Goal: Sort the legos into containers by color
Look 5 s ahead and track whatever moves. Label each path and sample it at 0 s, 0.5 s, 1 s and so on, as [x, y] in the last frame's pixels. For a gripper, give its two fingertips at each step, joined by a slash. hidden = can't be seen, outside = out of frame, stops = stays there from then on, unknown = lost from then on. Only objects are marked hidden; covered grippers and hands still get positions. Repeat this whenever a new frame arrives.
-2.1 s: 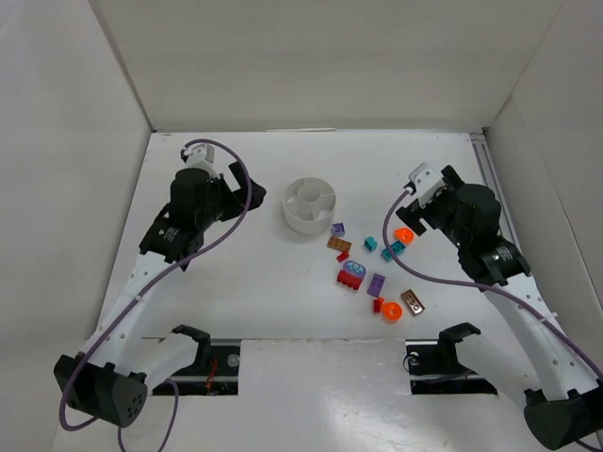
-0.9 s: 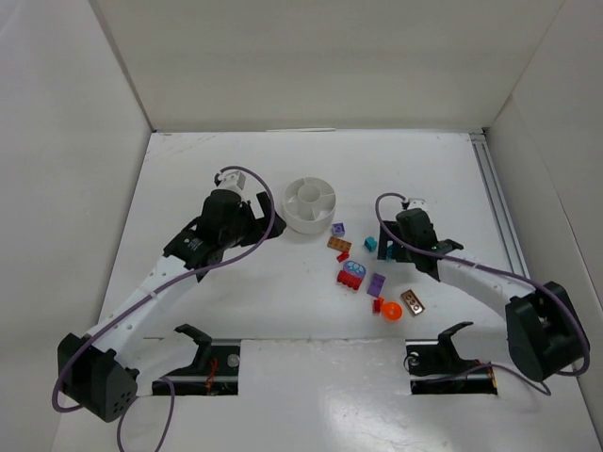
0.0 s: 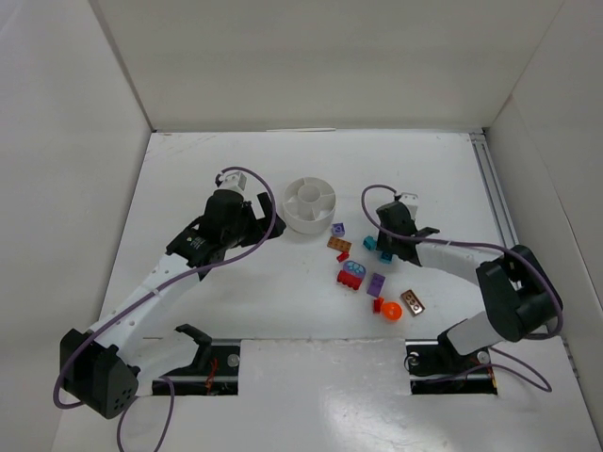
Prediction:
long teal brick: [391, 252] hidden hidden [315, 176] [318, 184] [321, 190] [324, 191] [324, 206] [324, 206] hidden hidden
robot's left gripper: [254, 232]/[284, 224] [254, 232]/[284, 224] [253, 232]/[283, 224] [252, 232]/[283, 224] [253, 233]/[283, 225] [252, 233]/[283, 224] [252, 233]/[283, 225] [252, 233]/[283, 225] [316, 227]/[349, 231] [366, 230]/[395, 238] [363, 236]/[386, 240]
robot's right gripper: [384, 242]/[396, 244] [387, 233]/[398, 233] [325, 172]/[334, 164] [307, 171]/[314, 162] [313, 183]/[320, 174] [311, 190]/[317, 181] [309, 194]/[322, 176] [317, 193]/[329, 176] [402, 203]/[434, 186] [460, 239]/[500, 235] [461, 244]/[500, 240]

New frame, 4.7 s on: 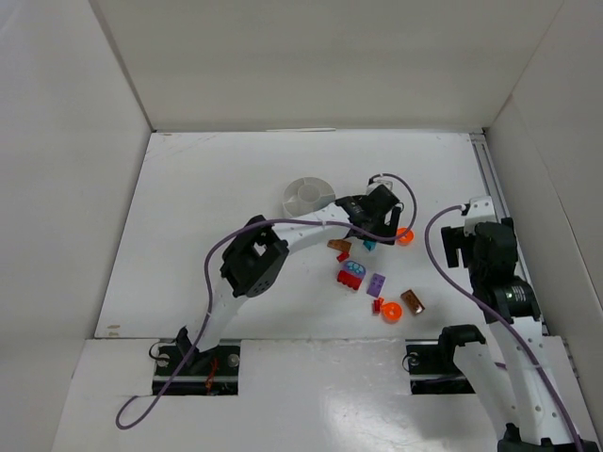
robot's left gripper: [361, 234]/[389, 240] [367, 238]/[378, 240] [371, 234]/[373, 234] [362, 208]/[375, 211] [364, 235]/[382, 242] [363, 239]/[379, 246] [367, 242]/[375, 246] [360, 201]/[369, 203] [322, 189]/[331, 190] [321, 189]/[330, 190] [321, 197]/[331, 199]

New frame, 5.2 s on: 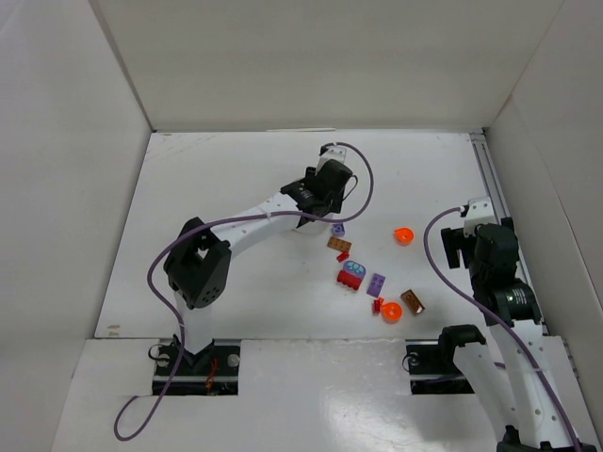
small purple brick: [338, 229] [338, 229] [338, 229] hidden hidden hidden hidden hidden hidden [299, 216] [299, 216]
robot's left gripper: [318, 197]/[332, 200] [311, 192]/[344, 200] [254, 231]/[288, 223] [249, 252]/[281, 240] [247, 252]/[278, 240] [242, 252]/[272, 239] [242, 255]/[273, 242] [243, 256]/[274, 243] [245, 257]/[276, 244] [250, 257]/[282, 246] [260, 259]/[292, 252]
robot's right gripper: [460, 245]/[499, 239] [444, 240]/[480, 227] [360, 243]/[383, 222] [337, 229]/[360, 221] [332, 227]/[352, 221] [338, 224]/[345, 222] [341, 188]/[348, 184] [303, 197]/[308, 190] [298, 205]/[308, 191] [317, 214]/[332, 193] [375, 287]/[399, 272]

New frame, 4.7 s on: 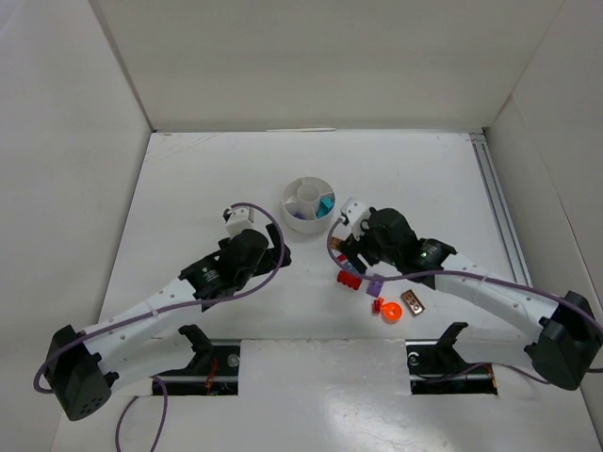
robot's left gripper: [256, 258]/[288, 250] [262, 258]/[294, 252] [263, 260]/[295, 254] [263, 260]/[295, 254] [263, 260]/[295, 254] [262, 260]/[295, 254] [258, 257]/[290, 250] [246, 251]/[277, 240] stops
robot's right gripper: [348, 255]/[367, 233] [378, 288]/[402, 277] [368, 287]/[391, 276] [369, 290]/[388, 283] [371, 281]/[388, 277] [371, 273]/[382, 271] [354, 227]/[363, 218] [301, 194]/[306, 183] [290, 203]/[294, 192] [291, 206]/[296, 191] [297, 210]/[304, 191]

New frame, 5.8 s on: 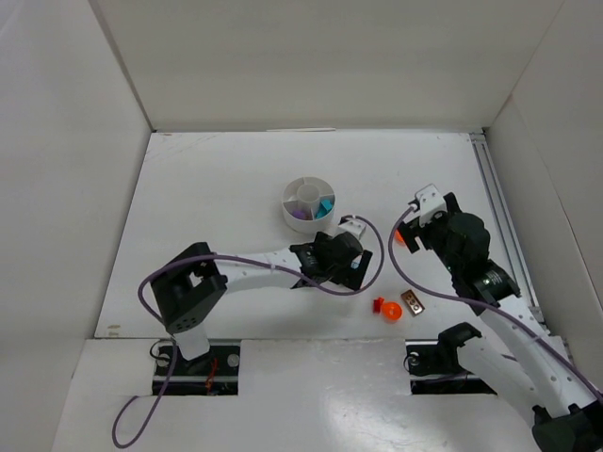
rounded purple brick with blue print: [354, 269] hidden hidden hidden hidden hidden hidden [383, 229] [395, 221] [396, 225] [380, 238]
robot's left gripper: [329, 264]/[359, 278] [336, 269]/[365, 284] [343, 273]/[361, 283] [344, 261]/[359, 278] [349, 258]/[362, 277] [352, 248]/[366, 267] [354, 242]/[369, 262] [341, 256]/[358, 273] [332, 267]/[351, 275] [328, 265]/[355, 277] [331, 238]/[354, 263]
robot's right gripper: [406, 223]/[436, 205] [409, 229]/[438, 212] [413, 233]/[442, 215] [373, 255]/[390, 234] [367, 257]/[378, 235] [365, 259]/[373, 242] [366, 255]/[369, 246] [381, 241]/[385, 233] [397, 230]/[404, 219] [401, 231]/[408, 220] [375, 255]/[377, 241]

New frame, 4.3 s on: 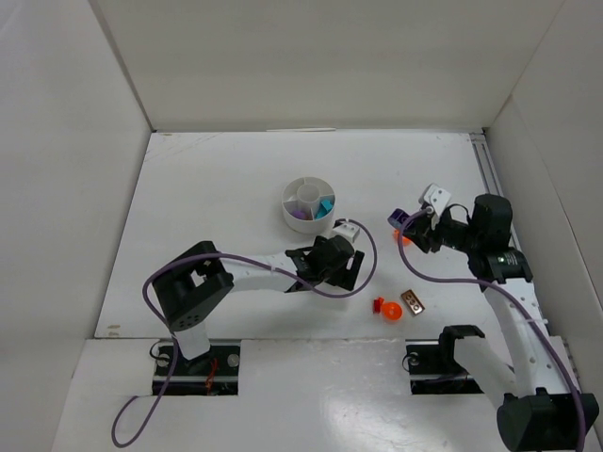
rounded purple brick with blue print: [399, 219] [391, 233] [366, 246] [345, 257] [342, 252] [317, 225] hidden hidden hidden hidden [298, 209]
robot's left gripper: [330, 267]/[354, 277] [326, 249]/[354, 266] [338, 246]/[354, 278] [339, 251]/[348, 273] [338, 251]/[343, 261] [314, 229]/[323, 233] [274, 205]/[285, 205] [277, 200]/[287, 202] [281, 200]/[291, 204] [276, 200]/[292, 206] [282, 197]/[291, 200]
robot's right gripper: [400, 230]/[407, 219] [392, 242]/[397, 230] [356, 269]/[355, 254] [348, 266]/[345, 252] [347, 264]/[344, 250] [359, 244]/[362, 210] [387, 219]/[402, 191] [386, 224]/[400, 196] stops

